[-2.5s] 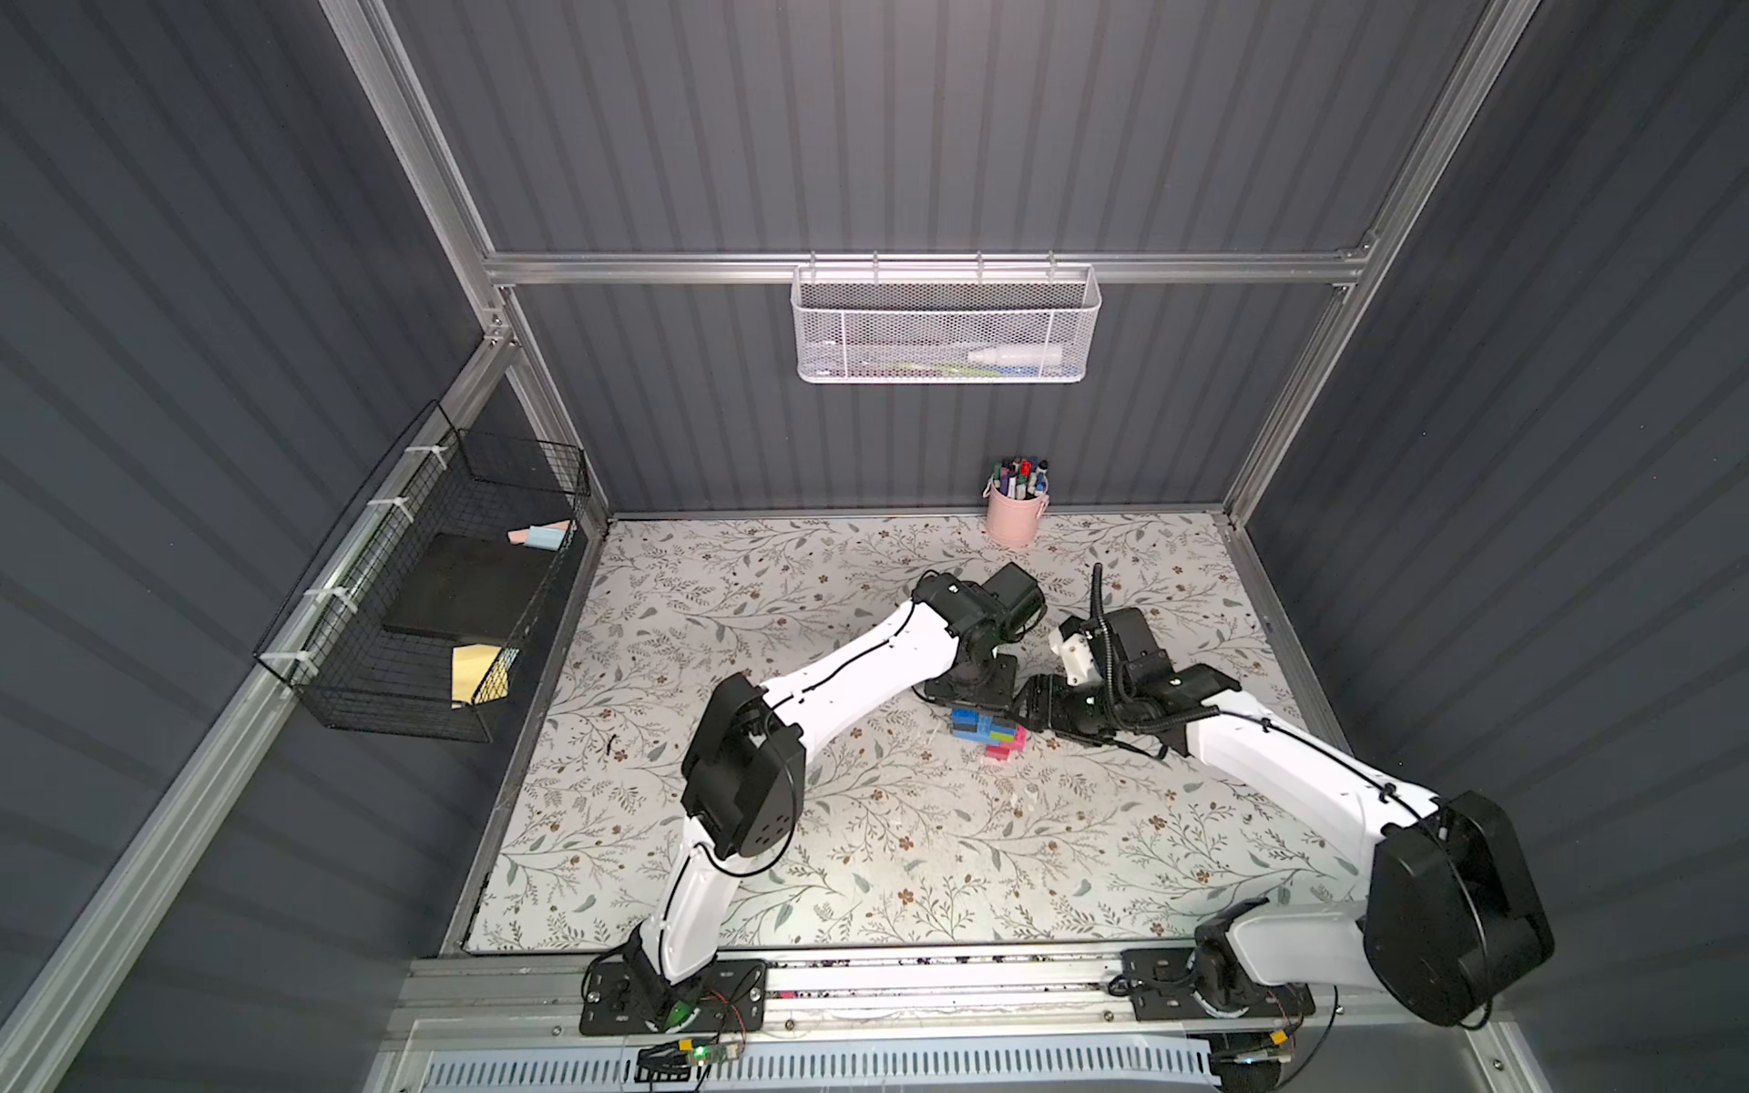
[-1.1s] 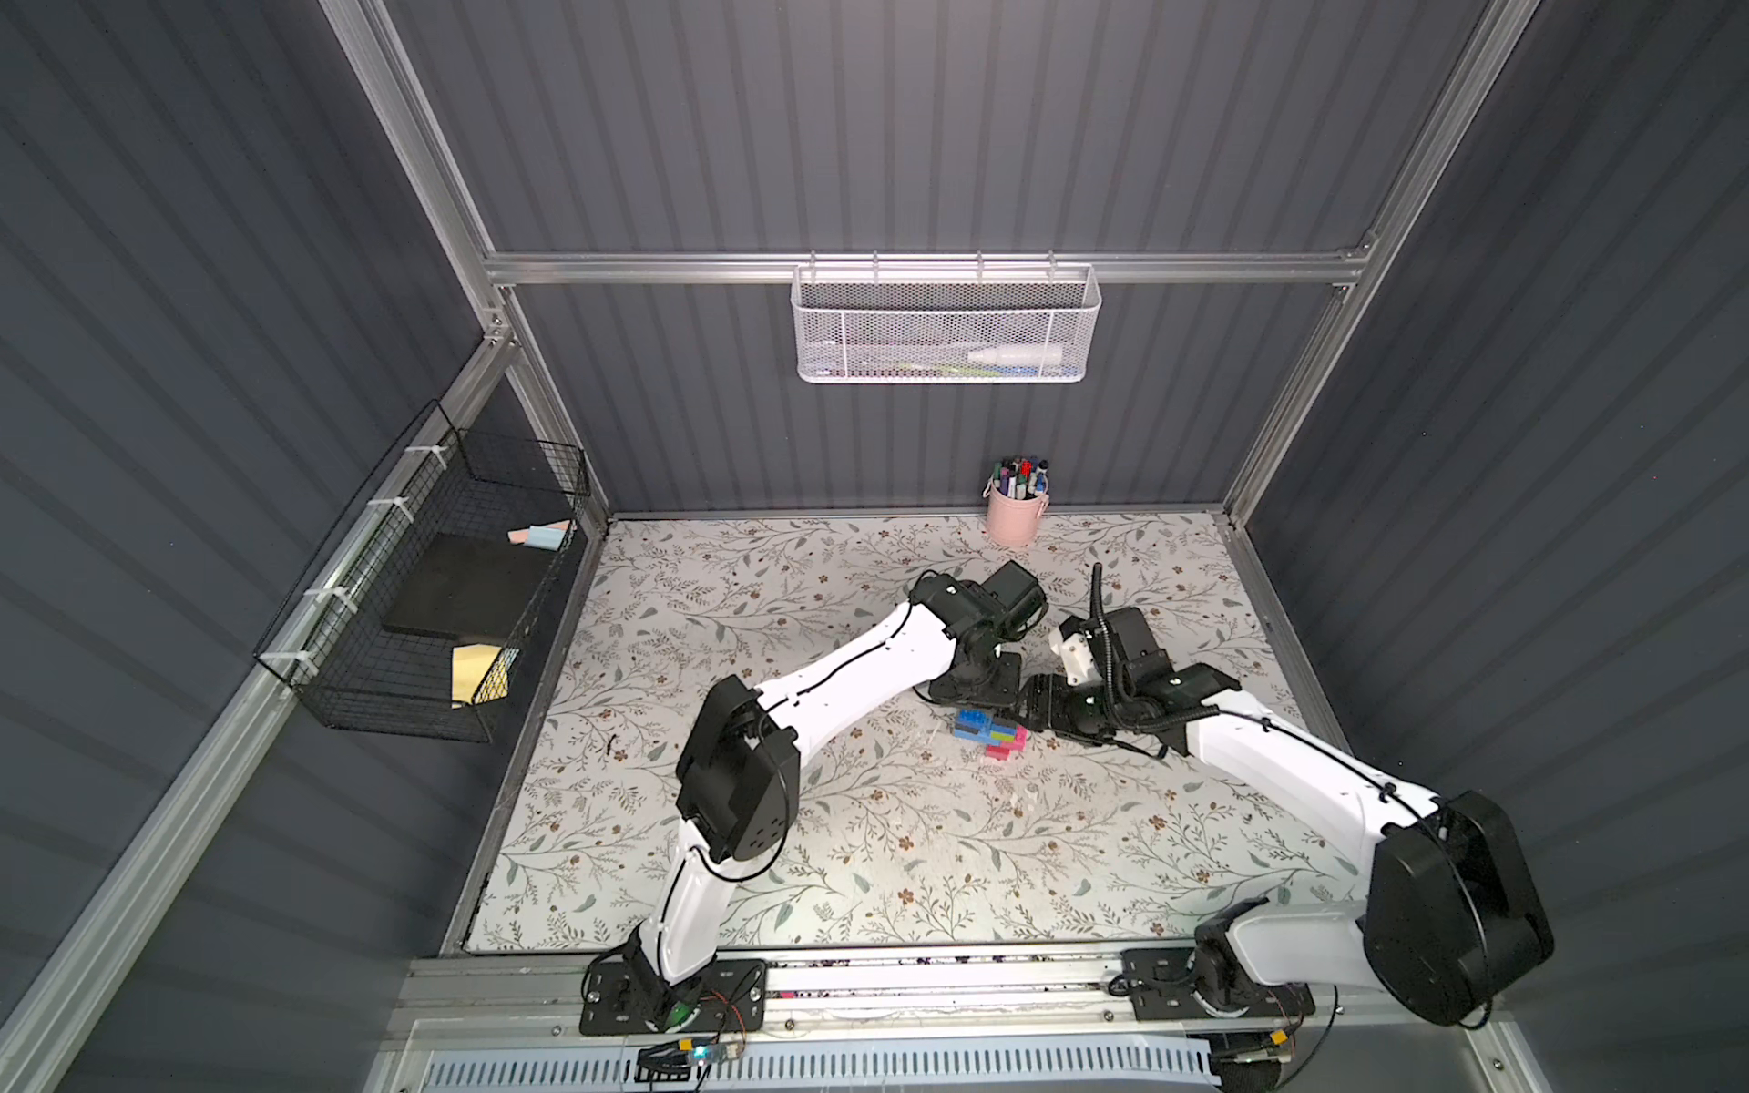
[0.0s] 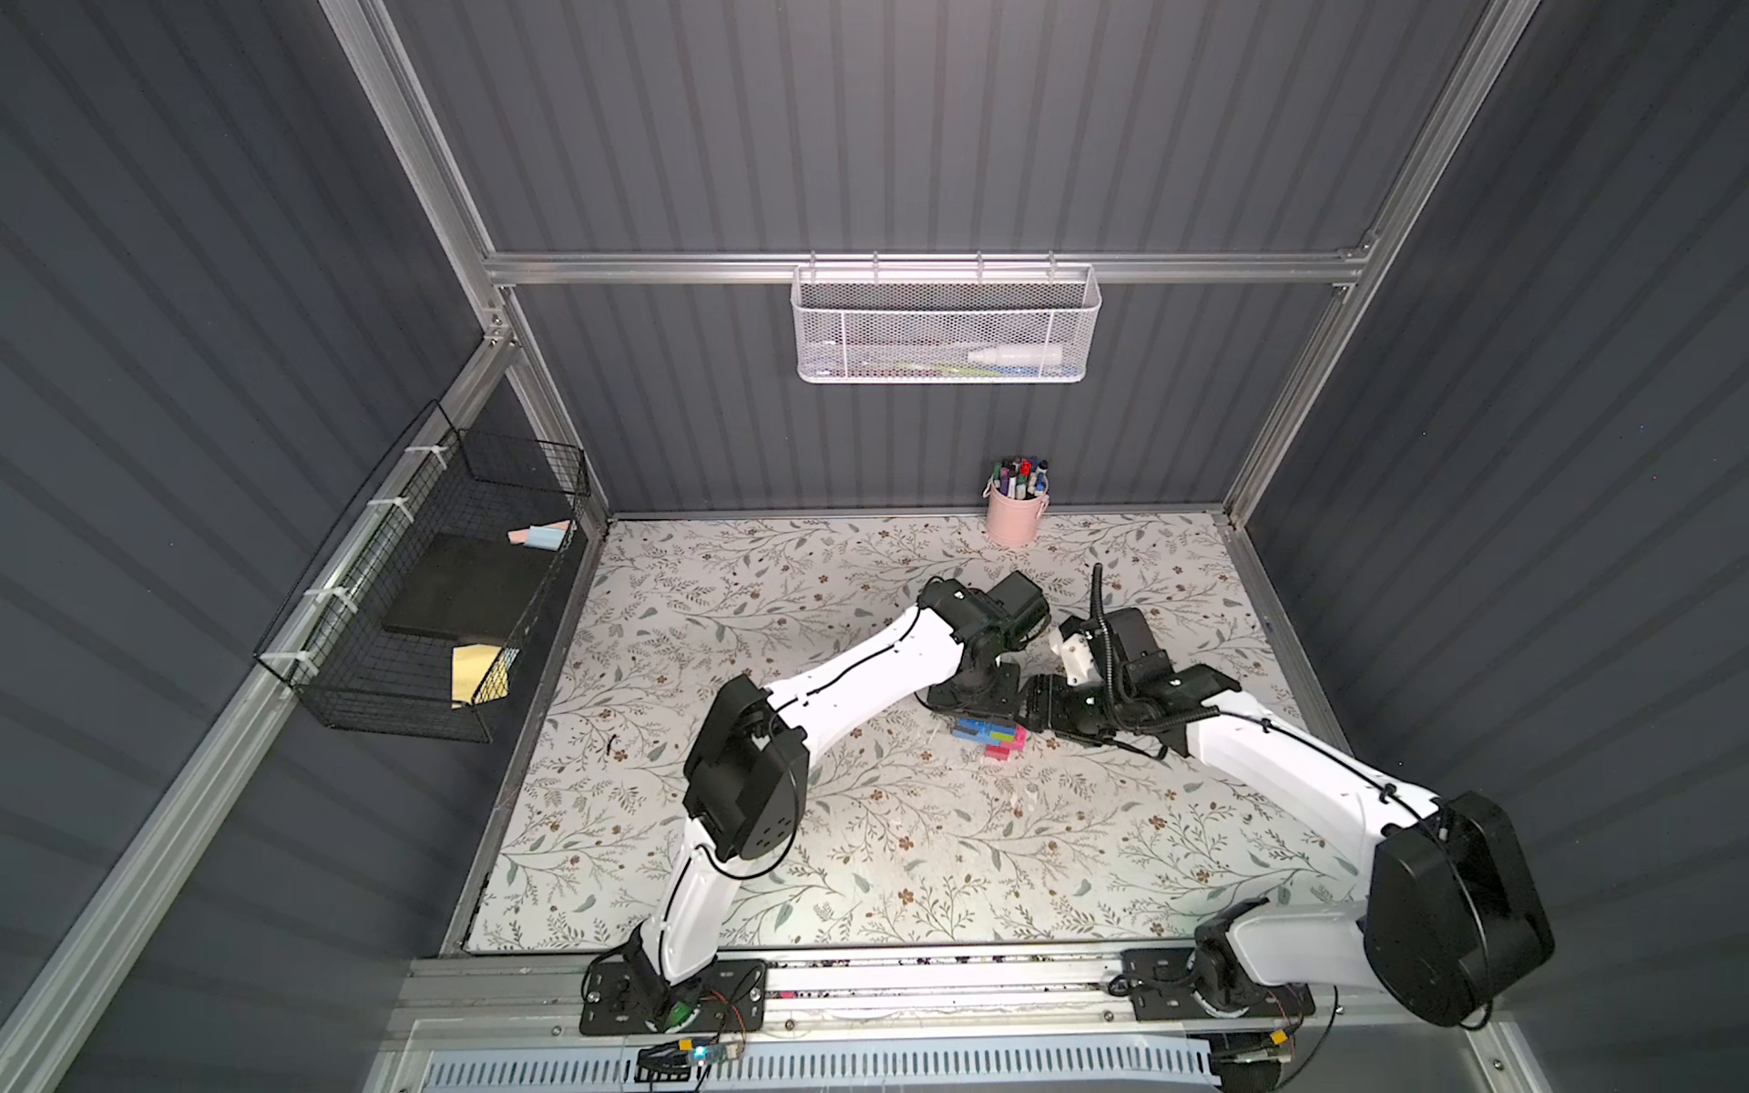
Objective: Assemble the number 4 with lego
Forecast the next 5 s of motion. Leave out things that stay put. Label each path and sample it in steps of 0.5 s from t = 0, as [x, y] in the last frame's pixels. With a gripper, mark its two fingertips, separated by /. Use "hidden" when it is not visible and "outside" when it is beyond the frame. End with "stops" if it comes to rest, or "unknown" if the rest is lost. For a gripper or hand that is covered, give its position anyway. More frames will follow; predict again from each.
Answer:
robot's left gripper: [977, 713]/[979, 713] [971, 709]/[973, 709] [968, 707]/[970, 707] [970, 709]/[972, 709] [965, 710]/[975, 711] [966, 708]/[984, 709] [964, 700]/[986, 701] [945, 696]/[973, 699] stops

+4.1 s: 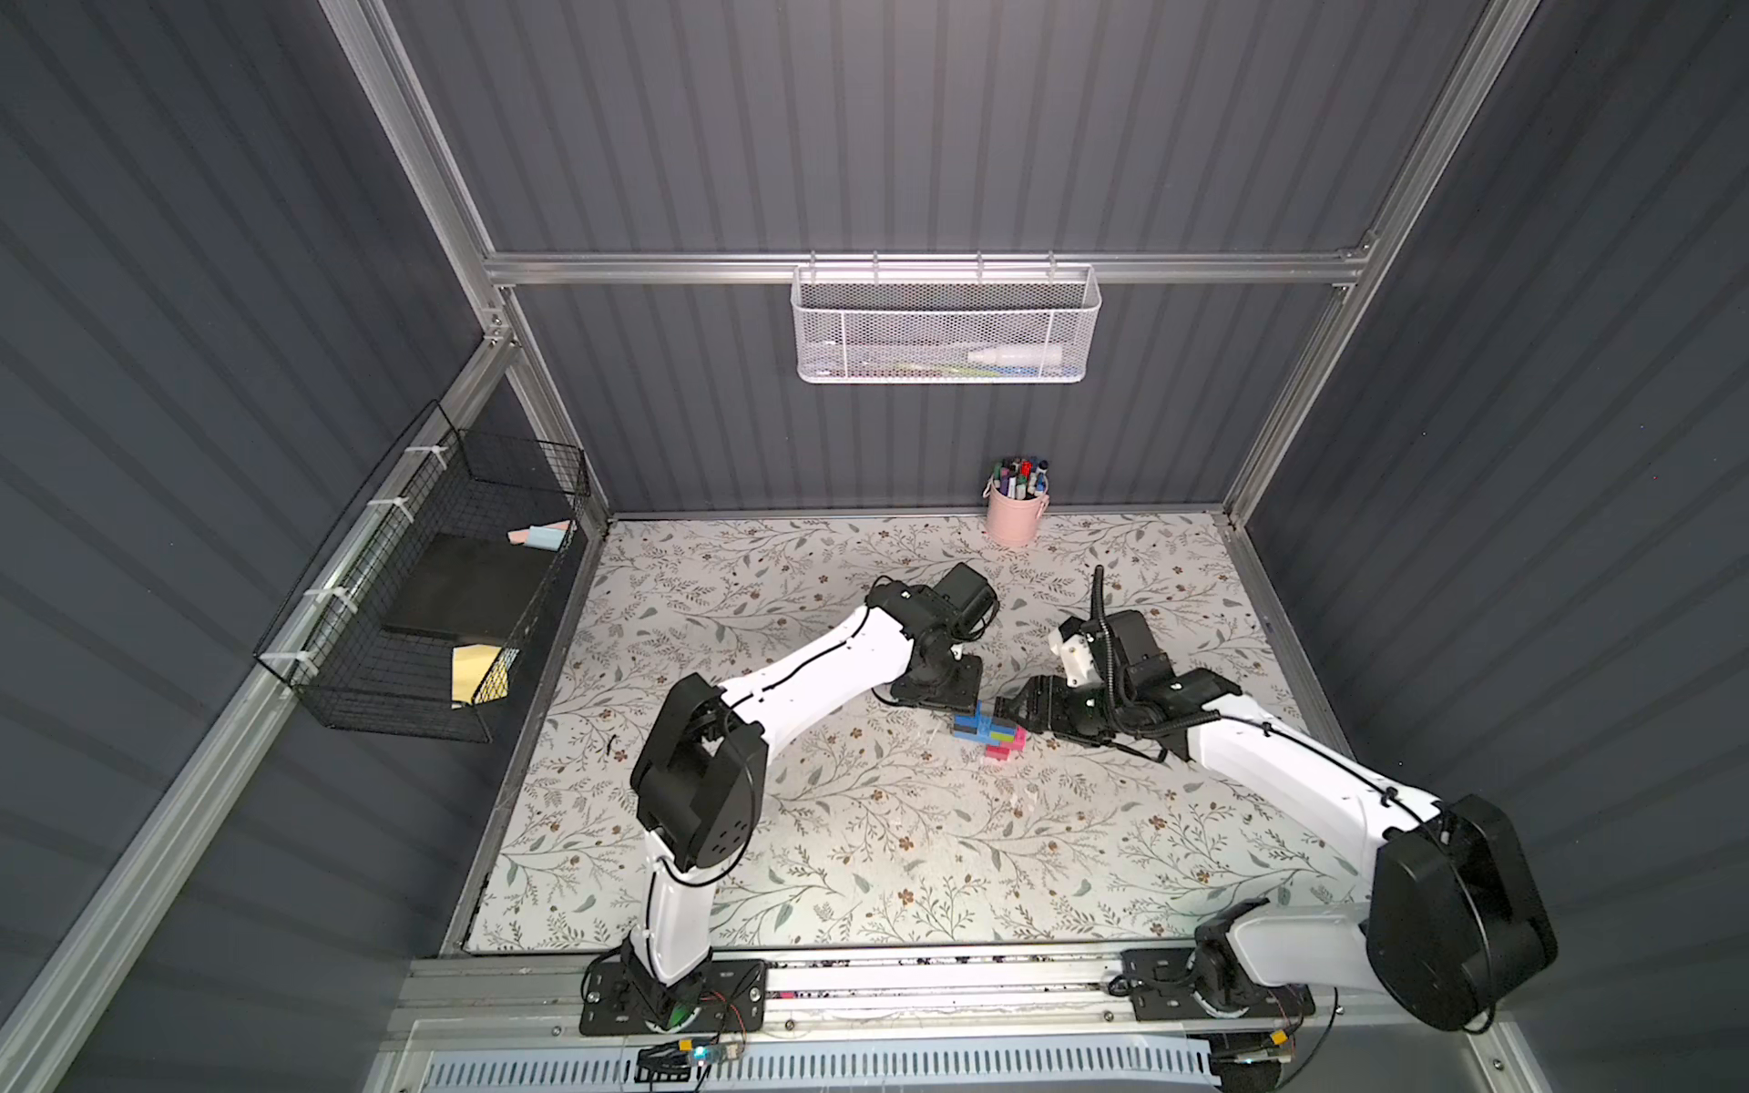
multicolored lego assembly: [989, 732] [989, 732] [989, 732] [989, 732] [993, 730] [994, 731] [992, 732] [957, 749] stops
robot's left gripper: [933, 702]/[970, 707] [935, 705]/[969, 711] [940, 706]/[970, 711] [934, 704]/[972, 711] [933, 683]/[983, 690] [919, 679]/[975, 686] [909, 681]/[970, 688] [903, 682]/[967, 689] [840, 698]/[906, 698] [823, 708]/[891, 704] [818, 706]/[887, 701]
robot's right gripper: [1008, 716]/[1043, 725] [1008, 716]/[1042, 725] [1008, 716]/[1042, 725] [1008, 716]/[1042, 725] [1014, 722]/[1053, 731] [1014, 720]/[1058, 729] [1013, 721]/[1063, 729] [1009, 713]/[1058, 717] [967, 743]/[1008, 722] [955, 744]/[988, 703] [944, 753]/[970, 716]

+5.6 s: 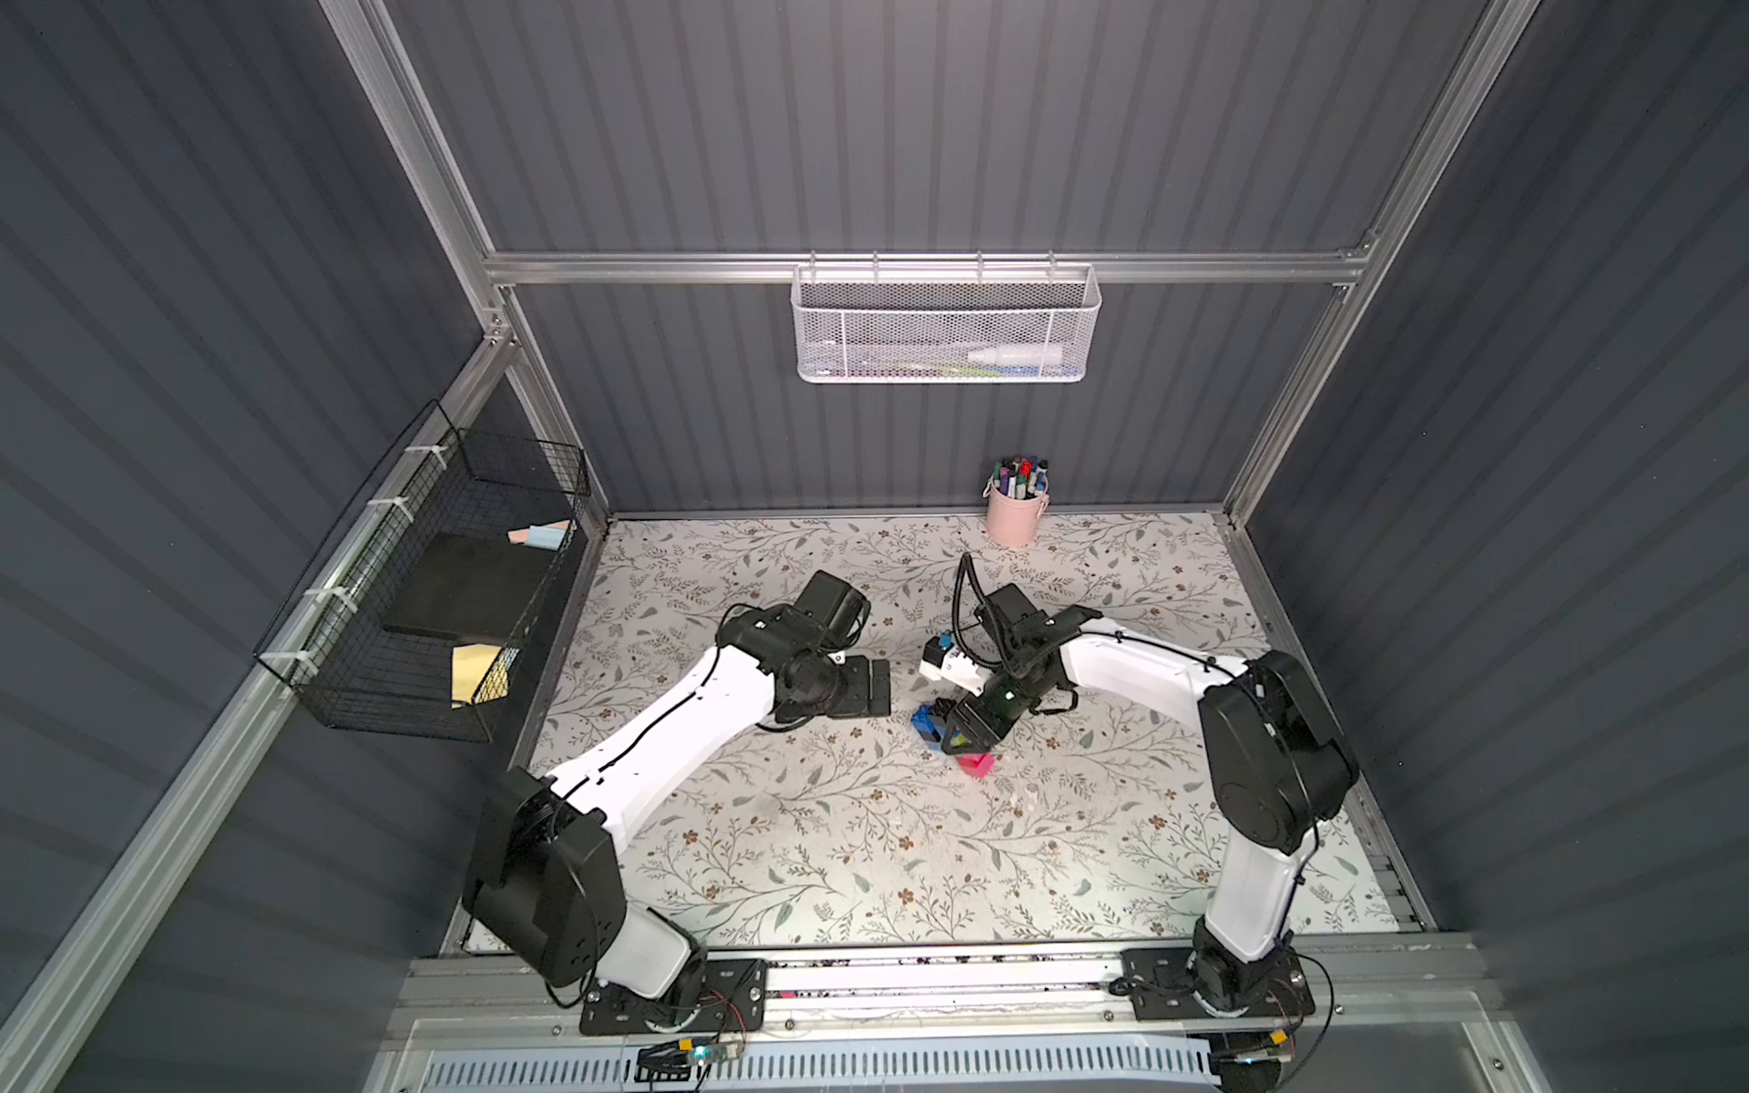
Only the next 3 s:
robot's left gripper: [815, 706]/[884, 700] [814, 706]/[884, 700] [810, 706]/[880, 699] [783, 688]/[855, 690] [723, 686]/[792, 699] [701, 683]/[768, 690] [709, 669]/[773, 677]
robot's right gripper: [944, 751]/[960, 731] [951, 735]/[968, 722] [958, 733]/[982, 721] [979, 693]/[1022, 682] [1075, 655]/[1138, 654] [1128, 664]/[1195, 673] [1122, 657]/[1187, 664]

